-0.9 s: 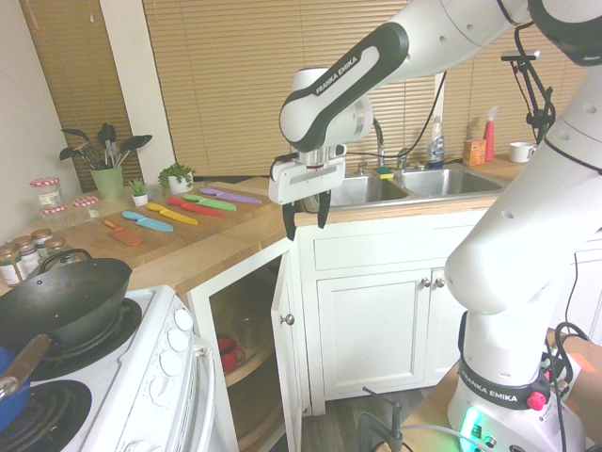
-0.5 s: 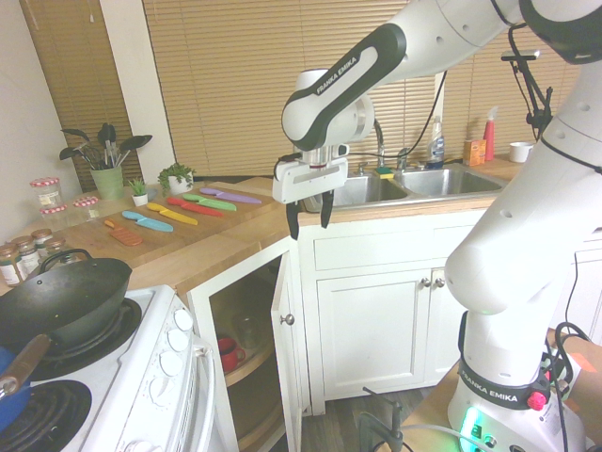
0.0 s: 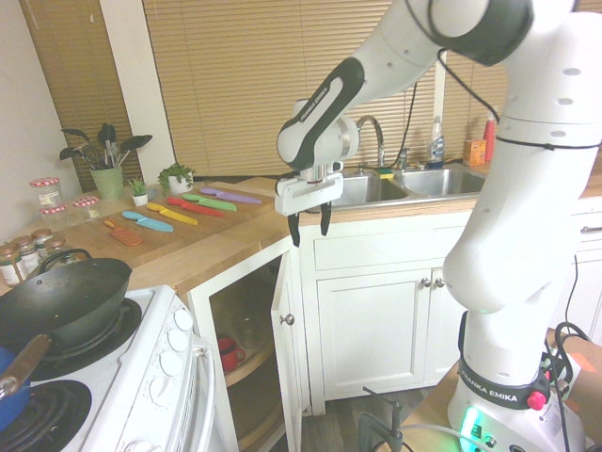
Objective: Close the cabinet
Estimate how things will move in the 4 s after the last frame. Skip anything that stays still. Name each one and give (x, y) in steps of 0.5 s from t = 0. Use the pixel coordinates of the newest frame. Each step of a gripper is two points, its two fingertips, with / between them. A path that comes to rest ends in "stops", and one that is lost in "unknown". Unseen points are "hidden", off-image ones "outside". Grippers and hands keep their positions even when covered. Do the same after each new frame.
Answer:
white cabinet door with silver knob: (287, 359) (287, 359) (287, 359) (287, 359) (287, 359) (287, 359) (283, 359) (264, 357) (261, 354)
robot gripper: (297, 247)/(325, 235) (297, 275)/(322, 265) (300, 295)/(324, 284) (302, 294)/(319, 286) (303, 294)/(314, 288) (300, 295)/(305, 292) (288, 298)/(292, 295) (276, 301)/(280, 298) (271, 300)/(275, 298)

